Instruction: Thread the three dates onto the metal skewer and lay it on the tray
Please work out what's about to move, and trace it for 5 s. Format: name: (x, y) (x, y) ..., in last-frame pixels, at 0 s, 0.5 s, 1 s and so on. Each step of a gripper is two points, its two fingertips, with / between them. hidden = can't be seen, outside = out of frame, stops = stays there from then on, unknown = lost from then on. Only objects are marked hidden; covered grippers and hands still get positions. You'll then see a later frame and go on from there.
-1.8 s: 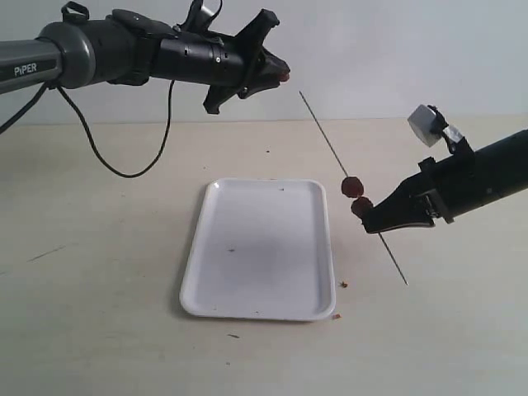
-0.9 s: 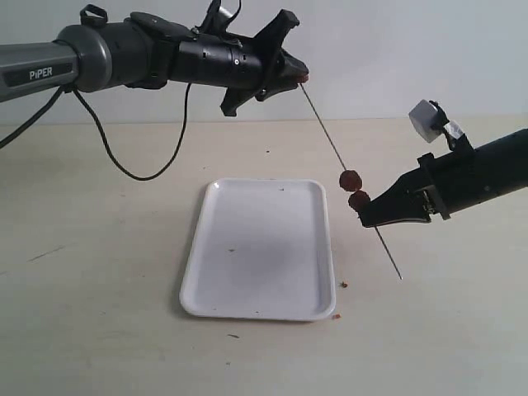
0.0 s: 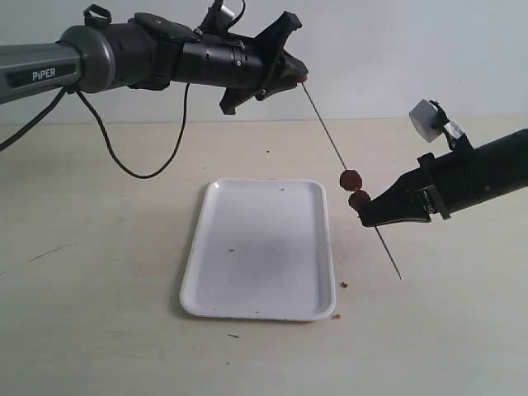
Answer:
thin metal skewer: (351, 181) (354, 178) (351, 125) (325, 156) (299, 187) (278, 215) (266, 239) (261, 247) (257, 252) (251, 256) (249, 257)
dark red date: (359, 201) (357, 192) (356, 148) (329, 175) (302, 202) (281, 226) (268, 248) (262, 256) (257, 260) (251, 264) (249, 265)
dark red date: (351, 181) (350, 172) (351, 129) (326, 158) (300, 187) (280, 213) (268, 236) (262, 243) (258, 247) (252, 250) (250, 251)
dark red date: (300, 77) (312, 83) (351, 111) (325, 143) (299, 175) (283, 195) hidden hidden hidden (253, 237) (251, 238)
robot's left gripper: (297, 81)/(309, 67) (307, 87)/(320, 74) (346, 113)/(361, 102) (337, 127)/(371, 106) (309, 93)/(310, 92) (203, 94)/(203, 94) (161, 94)/(162, 94) (161, 91)/(162, 91) (163, 95)/(164, 95) (156, 109)/(156, 109) (129, 113)/(129, 113)
robot's right gripper: (358, 218)/(359, 218) (356, 210)/(356, 210) (350, 162)/(351, 163) (351, 160)/(352, 161) (313, 203)/(313, 203) (255, 248)/(256, 249) (250, 264)/(252, 265) (251, 273)/(260, 277) (247, 278)/(275, 288) (240, 274)/(284, 288) (257, 218)/(289, 220)

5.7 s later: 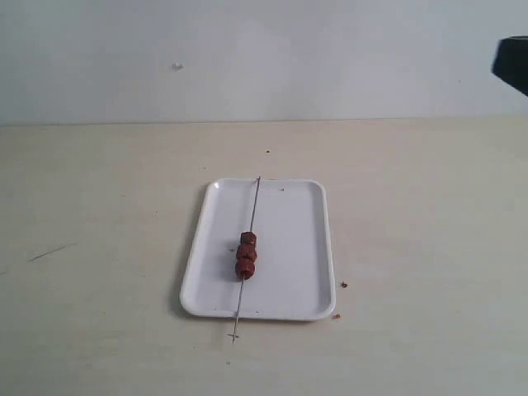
robot's right gripper: (497, 58)/(497, 57) outside outside outside outside outside stops

